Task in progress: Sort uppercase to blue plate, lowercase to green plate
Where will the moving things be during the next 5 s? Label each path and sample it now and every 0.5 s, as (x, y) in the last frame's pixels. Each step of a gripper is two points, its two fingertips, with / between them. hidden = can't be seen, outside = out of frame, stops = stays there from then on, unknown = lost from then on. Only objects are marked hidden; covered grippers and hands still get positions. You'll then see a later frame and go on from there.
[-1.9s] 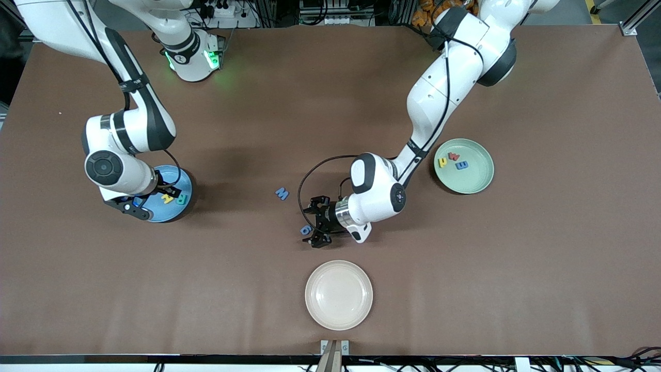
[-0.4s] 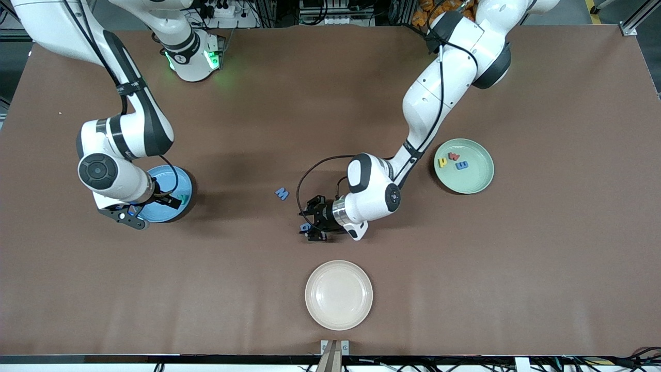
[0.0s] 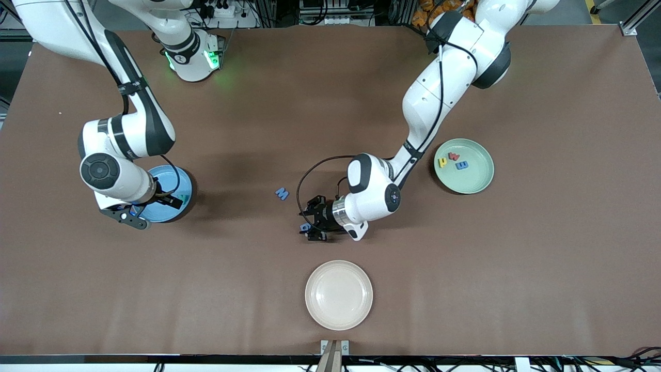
small blue lowercase letter: (305, 227) (305, 227) (305, 227) (307, 225) (308, 224) (310, 222) (312, 217) (326, 206) (363, 189) (407, 171) (450, 154)
robot's left gripper: (302, 234)/(301, 216) (303, 234)/(303, 216) (304, 233)/(304, 220) (305, 232)/(304, 223) (306, 229)/(306, 221) (310, 227)/(310, 218) (310, 223)/(311, 215) (322, 211)/(323, 203) (355, 193)/(358, 186) (408, 170)/(412, 164) (446, 156)/(451, 150)
robot's right gripper: (149, 192)/(176, 203) (150, 193)/(177, 204) (150, 194)/(177, 205) (151, 194)/(178, 205) (159, 194)/(186, 204) (188, 194)/(217, 202) (197, 198)/(226, 203) (220, 201)/(249, 199) (254, 202)/(280, 193) (270, 197)/(294, 186) (270, 197)/(293, 185)

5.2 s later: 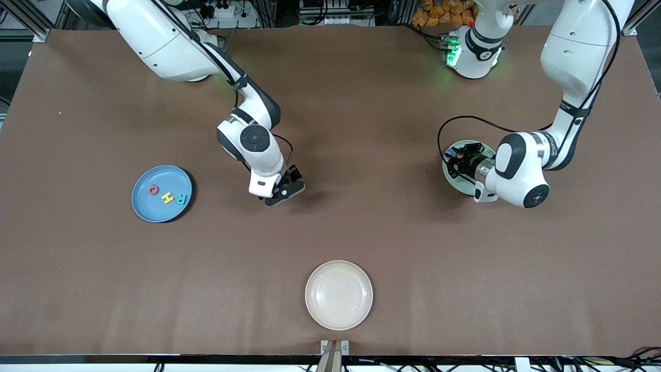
robot's left gripper: (447, 155)/(452, 150) (454, 159)/(465, 149) (462, 170)/(483, 154) (507, 190)/(532, 183) (548, 190)/(584, 185) (547, 171)/(588, 172) (550, 170)/(592, 172) (553, 165)/(595, 168) (564, 153)/(606, 156) stops
robot's right gripper: (271, 197)/(293, 184) (278, 196)/(288, 191) (266, 203)/(275, 198) (195, 195)/(206, 195) (147, 186)/(159, 187) (123, 183)/(153, 191) (94, 183)/(125, 191) (87, 170)/(123, 177) (57, 149)/(99, 153) (67, 138)/(110, 139) (74, 136)/(117, 136)

